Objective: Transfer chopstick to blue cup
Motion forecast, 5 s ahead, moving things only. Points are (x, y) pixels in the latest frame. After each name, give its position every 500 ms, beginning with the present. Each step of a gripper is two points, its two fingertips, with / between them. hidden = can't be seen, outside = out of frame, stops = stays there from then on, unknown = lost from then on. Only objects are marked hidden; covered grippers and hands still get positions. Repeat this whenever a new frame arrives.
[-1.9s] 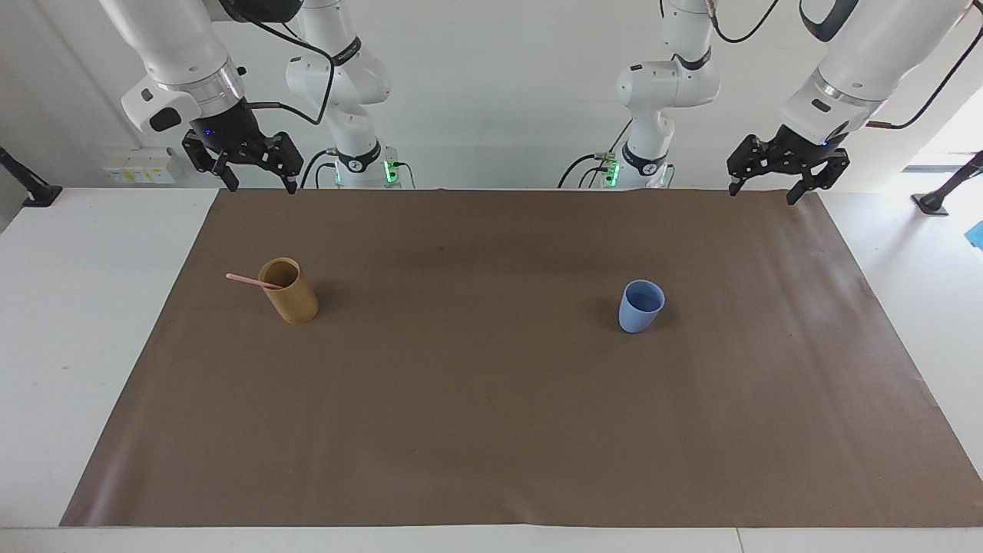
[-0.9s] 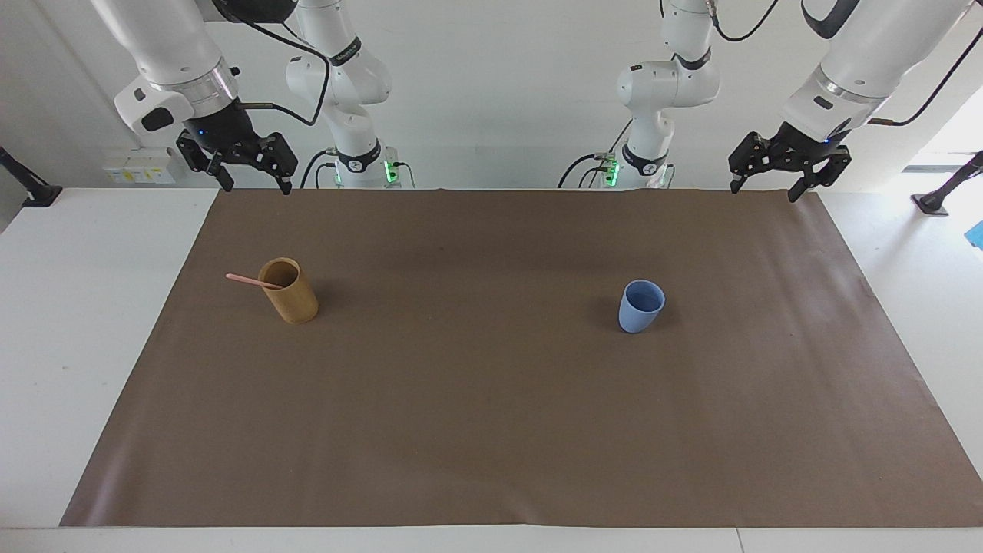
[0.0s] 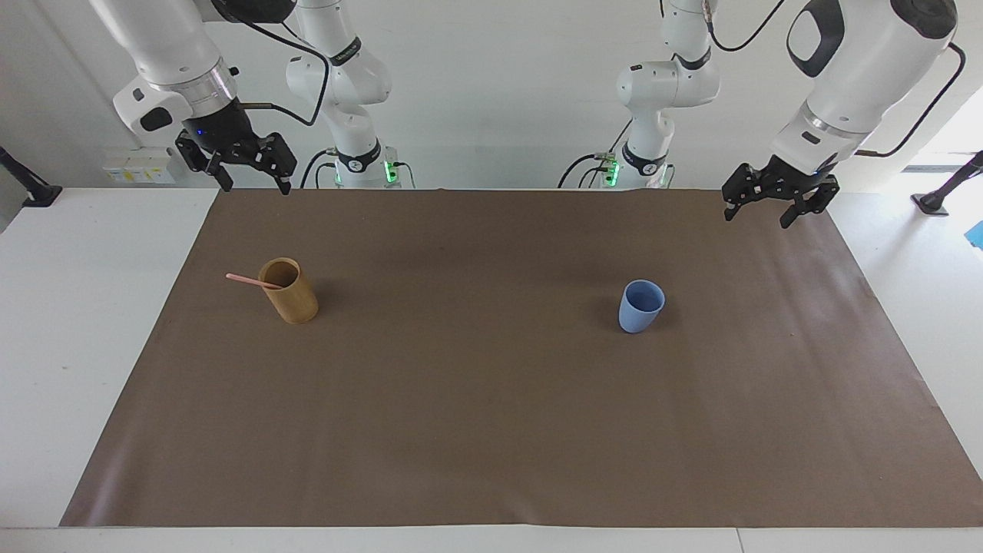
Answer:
blue cup: (641, 306) (641, 306) (641, 306) (641, 306) (640, 306) (620, 296) (540, 283) (520, 296) (514, 305) stops
robot's left gripper: (732, 217)/(784, 223) (689, 262)/(736, 264) (665, 296)/(708, 294) (648, 305)/(687, 303) (660, 307)/(666, 307) (645, 295)/(647, 295) (551, 279)/(554, 279) (538, 298)/(540, 298) (531, 305)/(533, 305) (527, 308)/(536, 309) (539, 309)/(583, 308)
robot's right gripper: (231, 187)/(285, 190) (230, 187)/(284, 190) (229, 187)/(283, 190) (229, 187)/(283, 191) (229, 187)/(283, 191) (229, 187)/(283, 191) (229, 187)/(283, 191) (229, 187)/(283, 191) (209, 206)/(265, 207) (176, 243)/(229, 242) (199, 278)/(243, 275)

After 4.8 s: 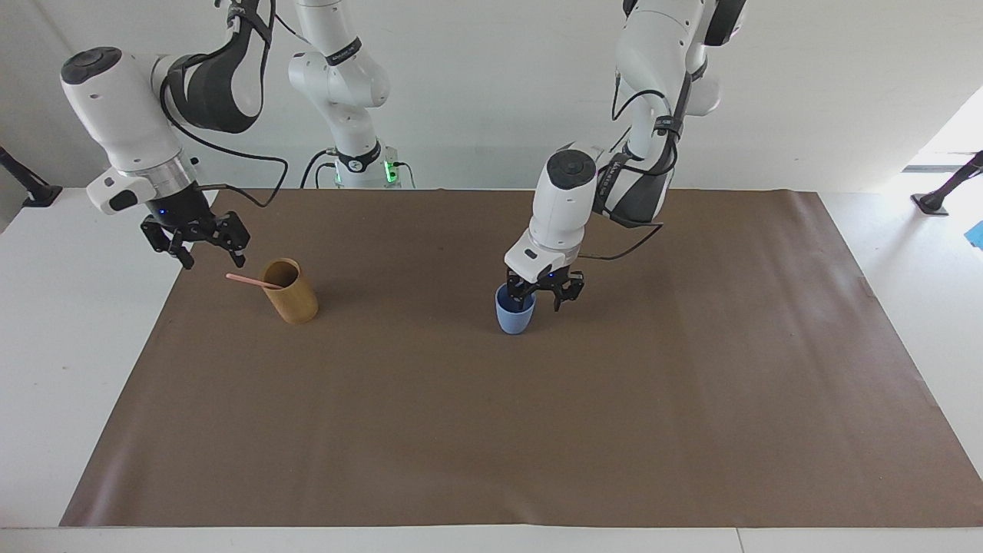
pink chopstick: (264, 284) (264, 284) (264, 284) (264, 284) (259, 283) (248, 271) (244, 255) (250, 242) (296, 225) (386, 218) (432, 220)
robot's left gripper: (523, 309)/(555, 310) (588, 298)/(636, 299) (685, 279)/(736, 284) (736, 250)/(791, 256) (752, 210)/(809, 216) (753, 202)/(811, 208) (742, 199)/(799, 207) stops
robot's right gripper: (192, 266)/(240, 265) (208, 281)/(236, 279) (223, 281)/(236, 280) (234, 277)/(239, 277) (229, 276)/(234, 275) (209, 256)/(215, 256) (204, 232)/(210, 232) (216, 218)/(222, 217) (267, 207)/(273, 207) (365, 200)/(371, 200) (407, 200)/(412, 200)

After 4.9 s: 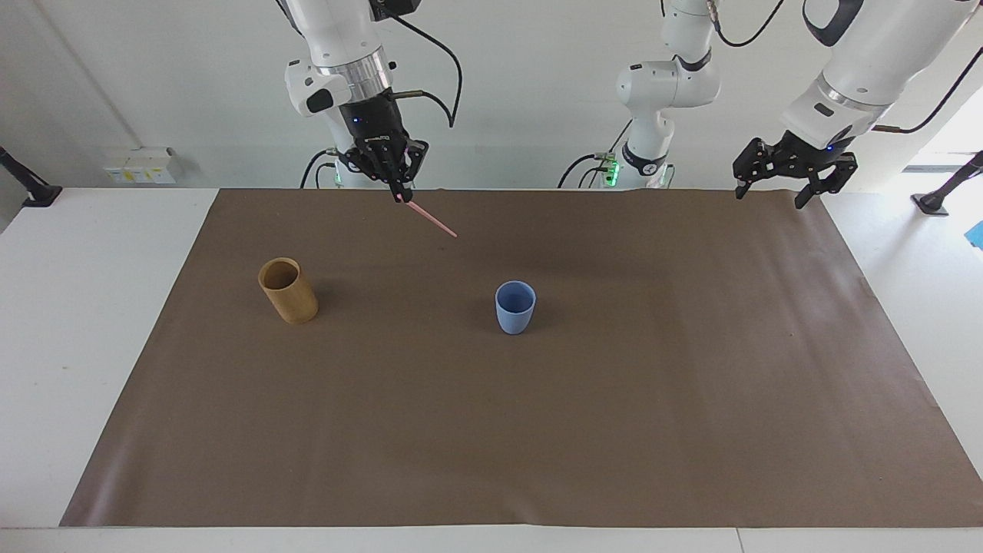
pink chopstick: (428, 217) (460, 248) (481, 271) (487, 281) (490, 291) (500, 300) stops
robot's right gripper: (403, 199)/(408, 200) (445, 227)/(450, 227) (465, 259)/(470, 259) (471, 263)/(476, 263) (472, 271)/(478, 271) (466, 270)/(484, 269) (412, 249)/(442, 250) (334, 214)/(384, 221) (272, 195)/(326, 200) (258, 174)/(312, 180) (249, 177)/(303, 183)

